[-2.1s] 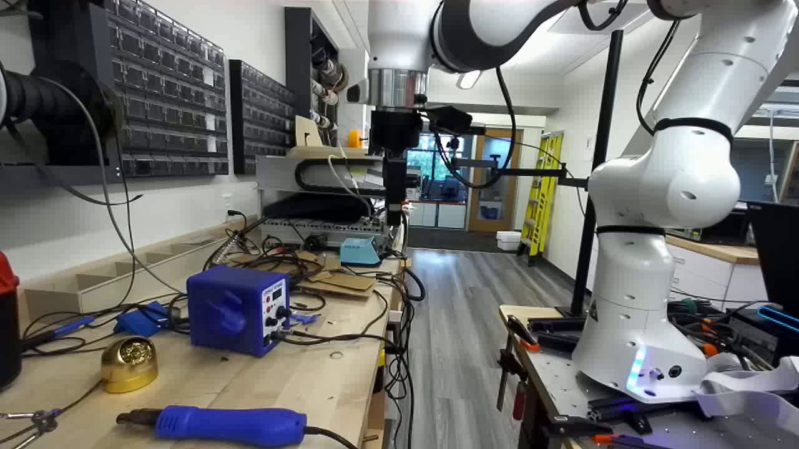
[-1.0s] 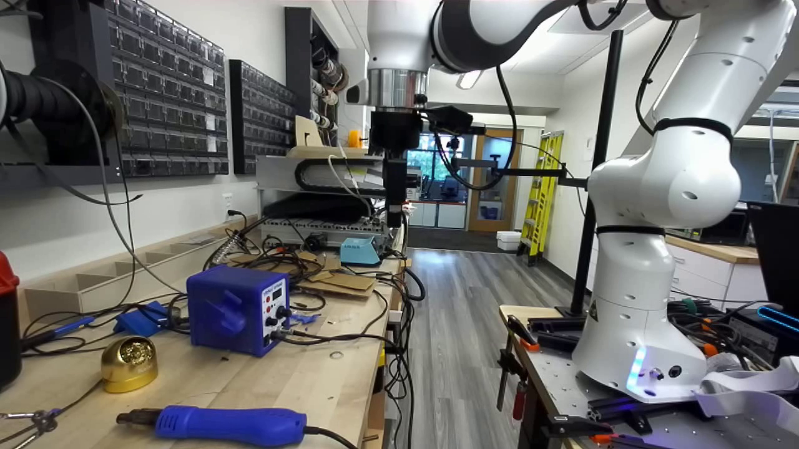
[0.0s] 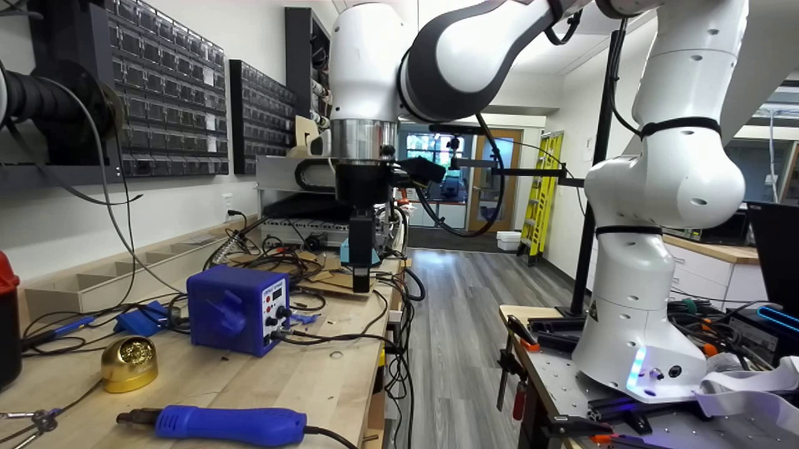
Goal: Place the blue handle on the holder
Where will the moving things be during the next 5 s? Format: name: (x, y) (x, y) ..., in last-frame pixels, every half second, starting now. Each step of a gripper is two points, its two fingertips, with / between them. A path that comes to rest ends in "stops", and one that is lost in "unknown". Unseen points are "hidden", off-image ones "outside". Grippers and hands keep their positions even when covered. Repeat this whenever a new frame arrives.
gripper: (362, 268)/(360, 290) (348, 297)/(344, 324) (330, 318)/(319, 348) (328, 322)/(316, 353) (328, 322)/(316, 353) (329, 342)/(318, 378) (300, 367)/(285, 409) (261, 375)/(236, 419) (244, 389)/(218, 435) (238, 403)/(221, 437) (250, 407)/(237, 444)

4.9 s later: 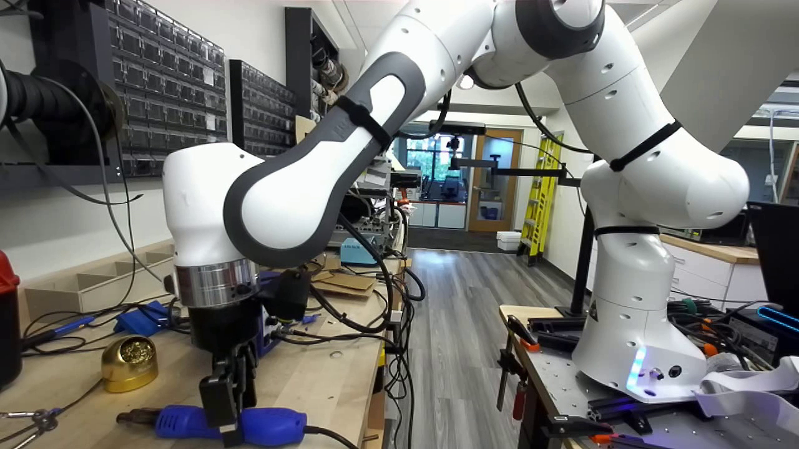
blue hot air gun handle: (218, 424) (218, 424) (210, 442) (208, 443) (196, 416) (184, 361) (197, 300) (225, 279) (247, 285) (255, 292) (250, 296)
gripper: (246, 406)/(234, 440) (252, 416)/outside (225, 433)/outside (225, 433)/outside (220, 420)/(213, 440) (208, 354)/(196, 369) (213, 289)/(198, 300) (240, 274)/(225, 282) (261, 282)/(246, 291) (267, 289)/(253, 298) (265, 291)/(252, 301)

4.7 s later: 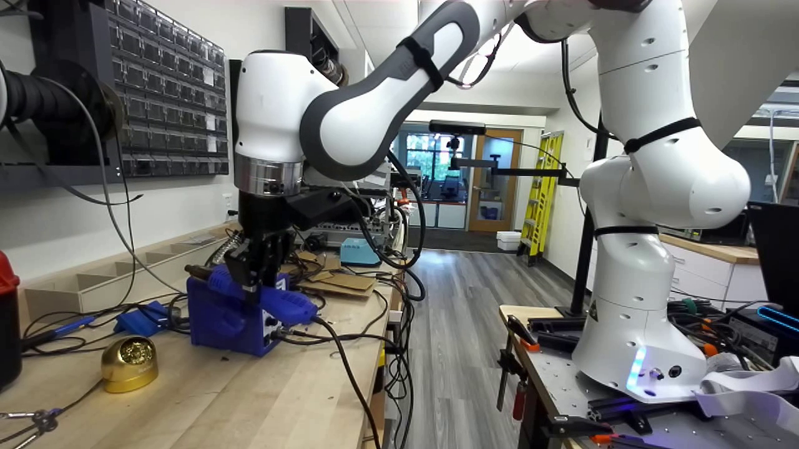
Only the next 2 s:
blue hot air gun handle: (255, 294) (246, 297) (243, 301) (239, 305) (236, 319)
gripper: (267, 290)/(253, 300) (259, 292)/(245, 302) (247, 296)/(233, 306) (250, 300)/(237, 310) (254, 294)/(230, 313)

